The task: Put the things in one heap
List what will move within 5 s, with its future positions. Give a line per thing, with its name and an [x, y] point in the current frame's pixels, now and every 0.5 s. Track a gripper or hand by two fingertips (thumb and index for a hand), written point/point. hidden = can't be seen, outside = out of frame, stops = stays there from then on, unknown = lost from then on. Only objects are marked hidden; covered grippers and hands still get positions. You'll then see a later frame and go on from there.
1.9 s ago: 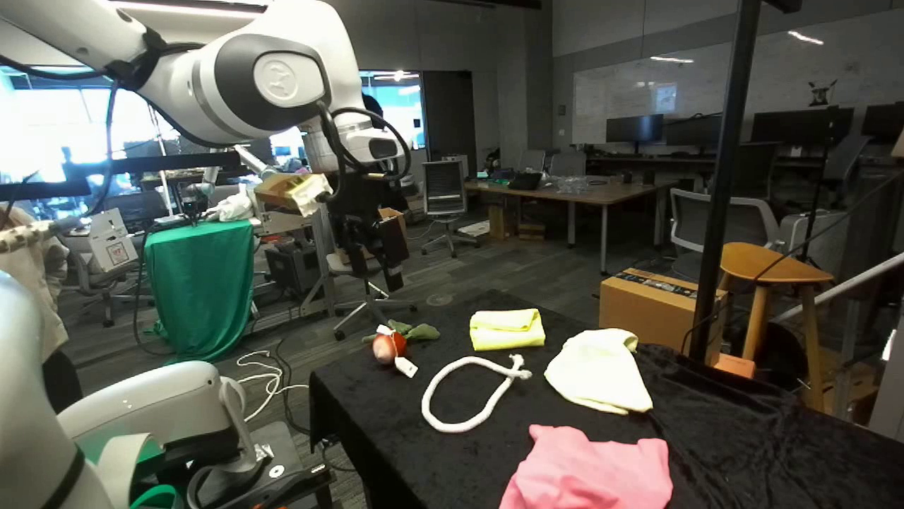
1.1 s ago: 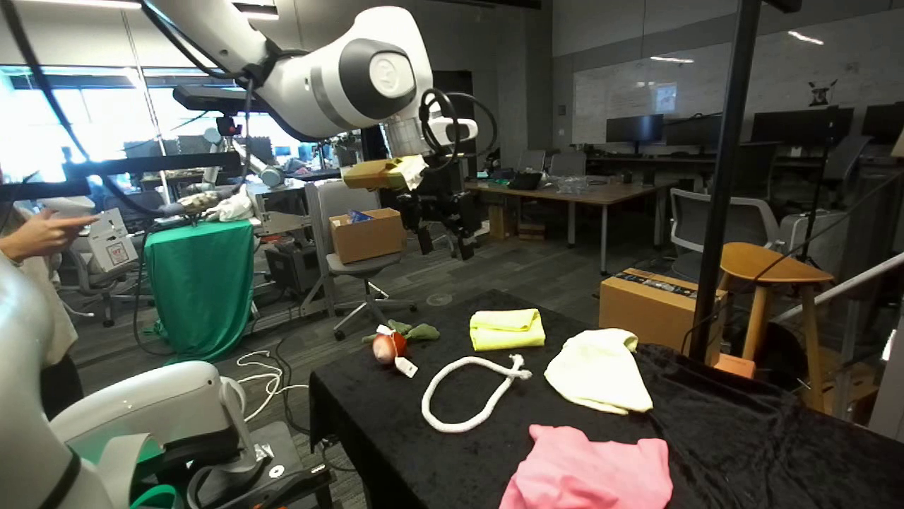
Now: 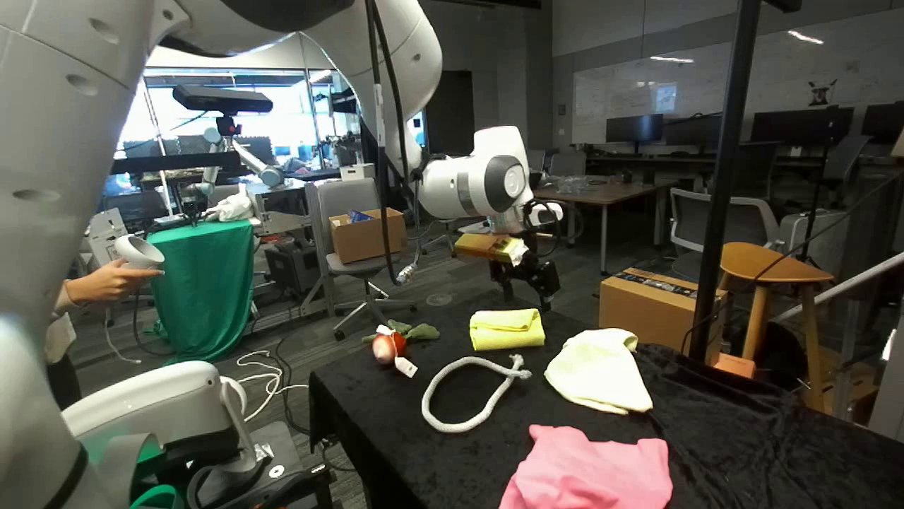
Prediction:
pale yellow cloth: [599, 372] [599, 372] [599, 372] [598, 372] [598, 373] [594, 370] [581, 353] [552, 338] [502, 346] [456, 361] [450, 368]
human hand on the left: [124, 260]/[162, 271] [120, 299]/[160, 314] [92, 345]/[140, 356] [86, 347]/[131, 358] [81, 350]/[122, 360] outside outside outside outside outside [42, 259]/[68, 269]
gripper: [547, 309]/[513, 300] [567, 290]/[533, 282] [594, 326]/[559, 316] [607, 358]/[569, 343] [602, 371]/[572, 358] [591, 357]/[583, 354] [575, 329]/[571, 327] [543, 312]/[539, 311] [490, 320]/[487, 319] [445, 330]/[441, 330] [440, 339]/[437, 339]

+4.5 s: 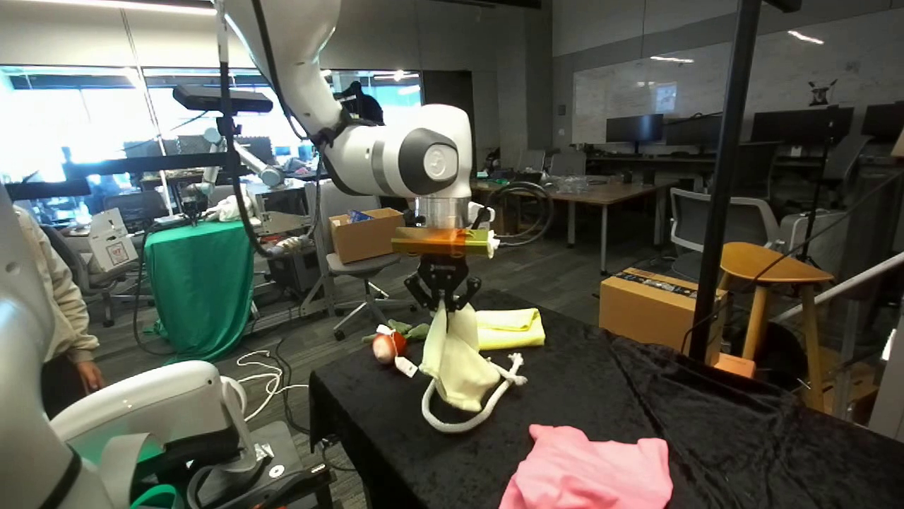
human hand on the left: outside [42, 259]/[68, 269] outside [54, 257]/[73, 266] outside [65, 236]/[107, 239] [121, 235]/[159, 244] [153, 250]/[188, 256] [156, 273]/[189, 277] [153, 282]/[189, 286] [153, 283]/[189, 288]
human hand on the right: [86, 387]/[99, 390] [83, 385]/[94, 390] [81, 385]/[93, 390] [81, 385]/[93, 390] [79, 385]/[92, 390] [74, 385]/[84, 392] [70, 381]/[79, 391] outside outside outside outside
gripper: [446, 330]/[442, 330] [440, 338]/[437, 338] [462, 357]/[459, 357] [478, 364]/[469, 363] [492, 352]/[460, 349] [502, 319]/[463, 317] [494, 300]/[457, 299] [479, 288]/[444, 290] [492, 295]/[459, 298] [503, 312]/[471, 313] [501, 317]/[470, 317]

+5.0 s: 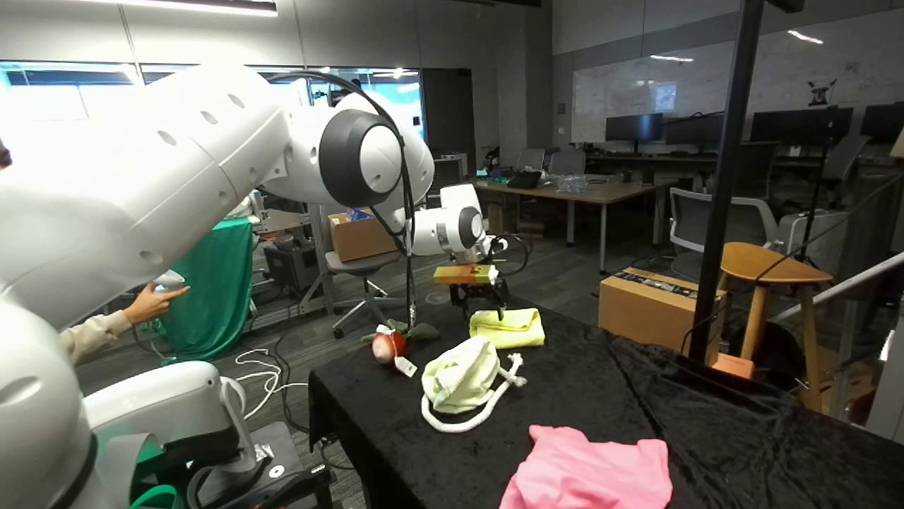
bright yellow towel: [507, 329] [507, 329] [507, 329] [507, 329] [507, 328] [507, 327] [504, 316] [498, 311] [495, 314] [493, 323] [489, 346]
gripper: [501, 317]/[470, 317] [498, 318]/[467, 316] [504, 319]/[474, 318] [507, 321]/[478, 320] [503, 324]/[489, 323] [499, 319]/[495, 319] [496, 303]/[492, 303] [488, 289]/[484, 289] [487, 294]/[482, 293] [489, 299]/[484, 299] [477, 328]/[472, 327]

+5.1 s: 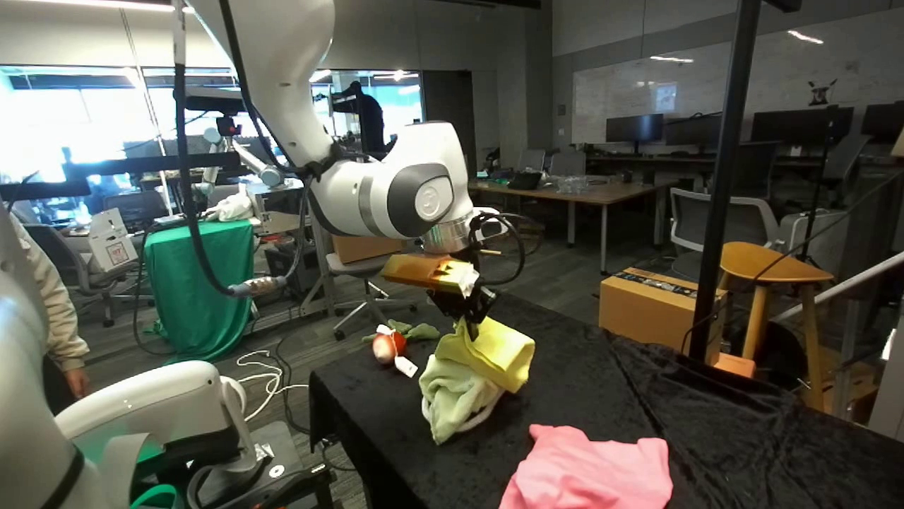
bright yellow towel: [487, 353] [473, 371] stops
human hand on the left: outside [38, 266]/[59, 274] [45, 252]/[70, 259] [51, 237]/[81, 243] [60, 228]/[92, 233] [71, 237]/[105, 241] [83, 245]/[118, 249] [90, 251]/[126, 256] [89, 255]/[121, 259] [88, 257]/[118, 261] outside
human hand on the right: [72, 393]/[83, 399] [71, 393]/[82, 399] [72, 391]/[83, 397] [73, 389]/[84, 396] [74, 386]/[85, 394] [77, 383]/[87, 391] [79, 380]/[89, 389] stops
gripper: [473, 337]/[469, 335] [458, 360]/[453, 359] [458, 364]/[447, 362] [471, 354]/[437, 349] [452, 332]/[412, 330] [421, 318]/[383, 318] [400, 325]/[365, 319] [396, 334]/[362, 326] [396, 339]/[368, 332] [391, 342]/[382, 340] [391, 340]/[387, 339]

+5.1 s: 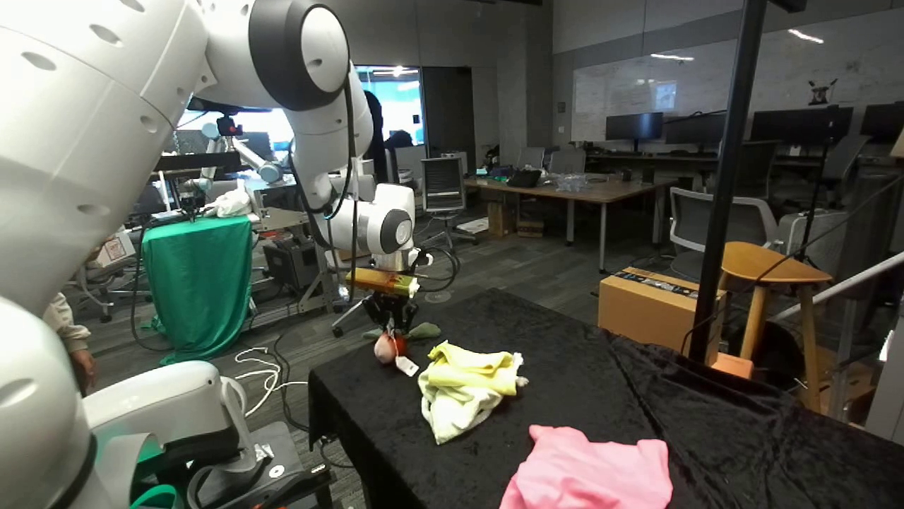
orange plush toy with green leaves: [400, 344] [416, 327] [451, 319] [483, 332] [510, 356] [518, 366] [518, 368] [518, 369] [518, 366] stops
gripper: [391, 338]/[388, 338] [407, 317]/[403, 316] [448, 307]/[444, 306] [485, 320]/[482, 319] [507, 350]/[504, 348] [508, 368]/[506, 365] [508, 368]/[504, 364] [512, 372]/[494, 356] [509, 367]/[486, 346] [503, 350]/[478, 331] [508, 346]/[482, 327]

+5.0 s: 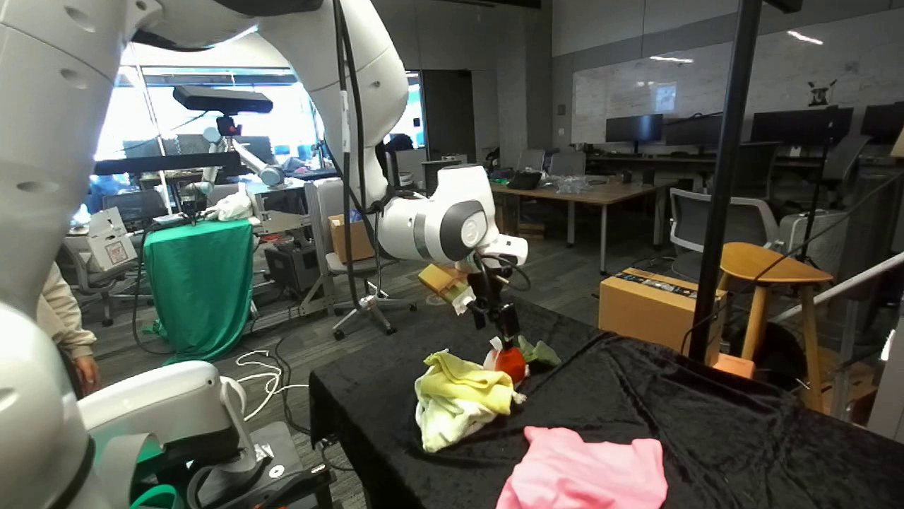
pink cloth: [582, 478] [582, 478] [582, 478] [582, 478] [583, 478] [584, 478] [587, 473] [596, 456] [600, 430] [559, 360] [506, 324]
gripper: [508, 346]/[482, 327] [532, 353]/[504, 333] [561, 399]/[533, 370] [573, 454]/[548, 414] [575, 502]/[555, 453] outside/[557, 468] [574, 497]/[568, 480] [580, 465]/[578, 461] [581, 393]/[578, 390] [542, 309]/[539, 308] [482, 289]/[478, 289]

